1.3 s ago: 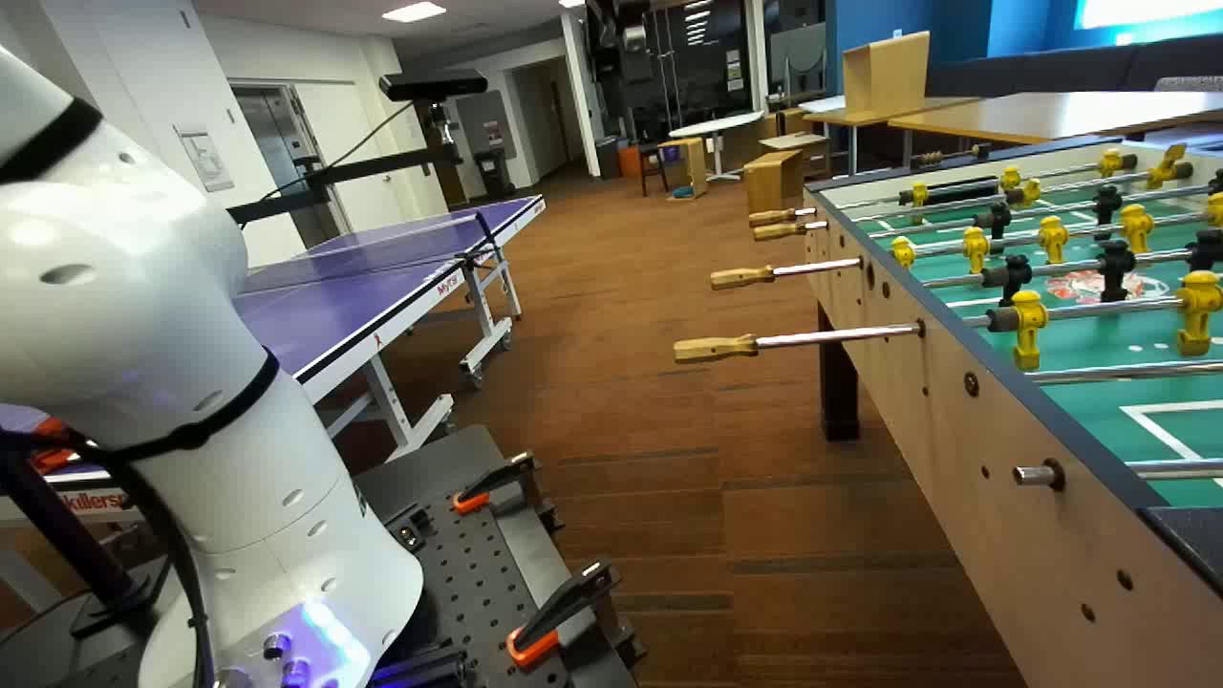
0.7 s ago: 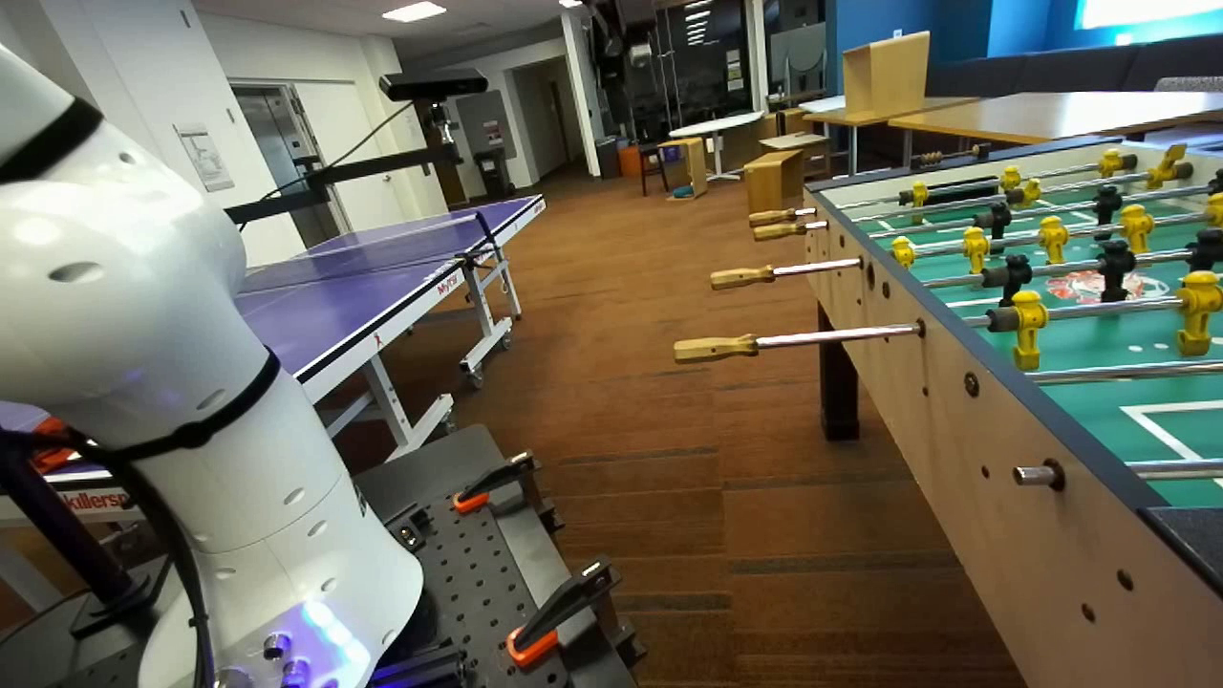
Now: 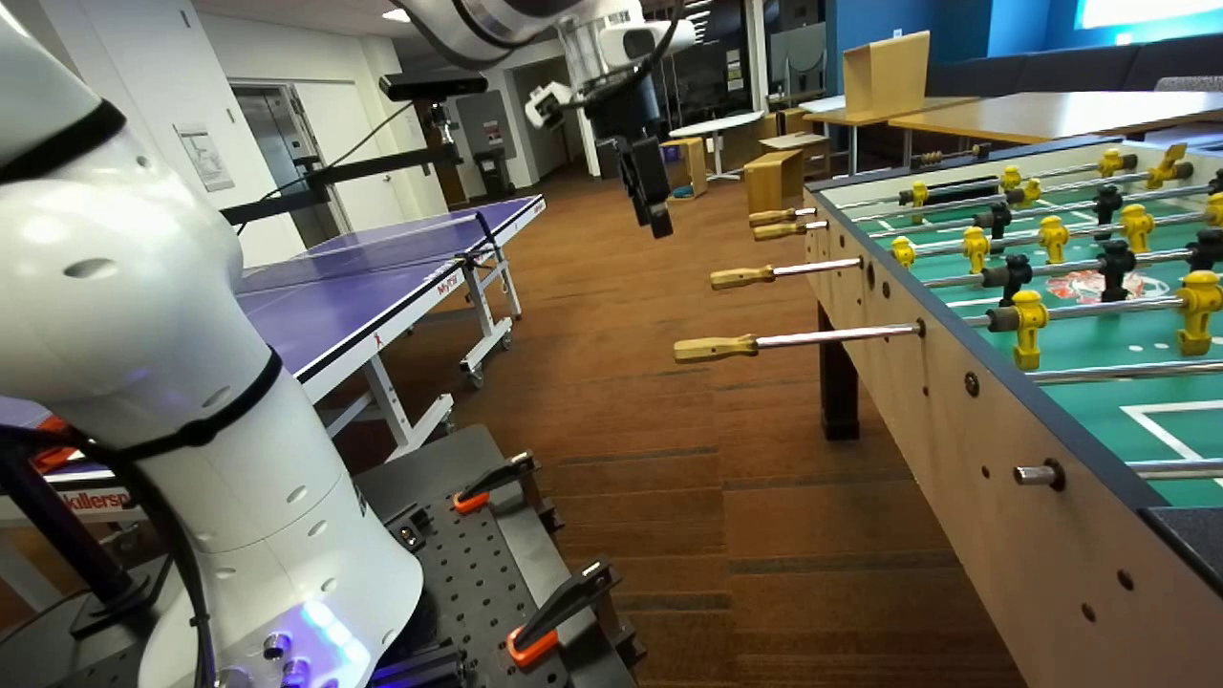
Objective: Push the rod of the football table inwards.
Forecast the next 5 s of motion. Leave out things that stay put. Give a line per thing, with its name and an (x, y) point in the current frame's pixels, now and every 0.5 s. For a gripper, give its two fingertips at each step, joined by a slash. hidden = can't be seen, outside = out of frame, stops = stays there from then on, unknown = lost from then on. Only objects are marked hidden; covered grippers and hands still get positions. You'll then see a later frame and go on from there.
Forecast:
foosball rod with wooden handle: (948, 325) (948, 325) (948, 325) (948, 325) (948, 325) (948, 325) (950, 325) (960, 324) (985, 322) (1010, 319) (1024, 317)
gripper: (666, 235)/(649, 223) (674, 316)/(663, 289) (672, 333)/(664, 304) (677, 346)/(675, 313) (682, 356)/(684, 320) (687, 367)/(688, 335) (689, 364)/(689, 349) (703, 363)/(702, 347) (751, 358)/(748, 343) (792, 354)/(787, 339) (800, 352)/(794, 336)

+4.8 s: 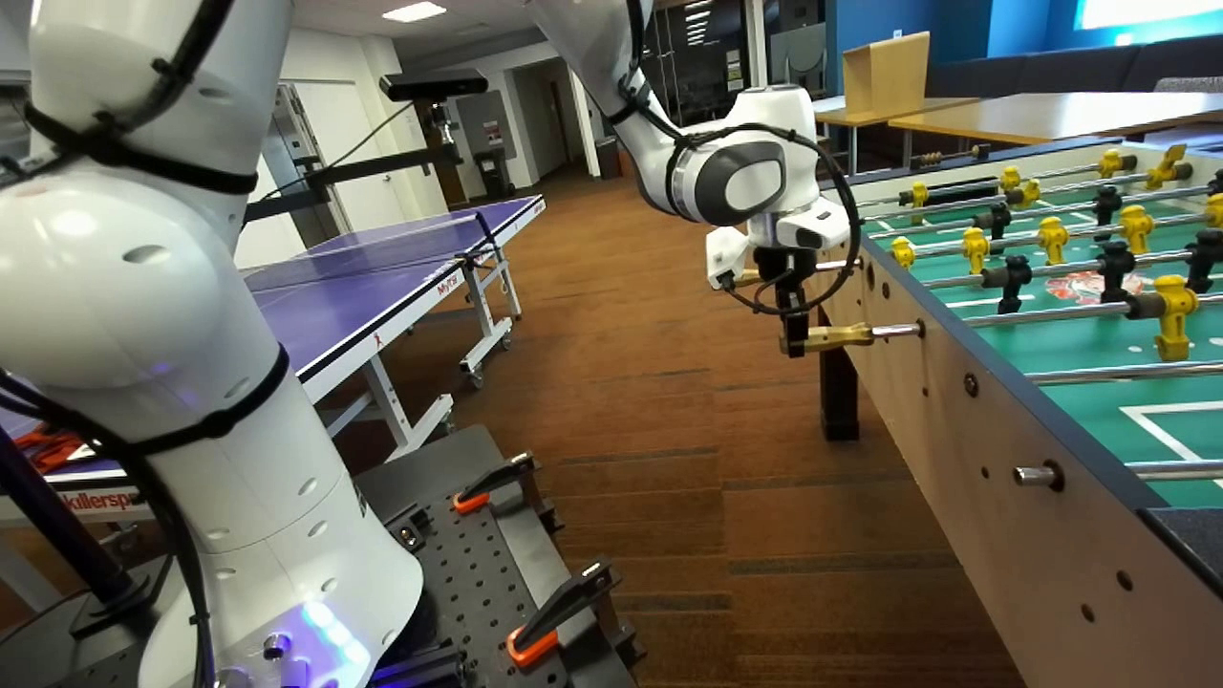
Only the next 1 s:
gripper: (798, 353)/(793, 339) (804, 343)/(794, 316) (801, 274)/(786, 242)

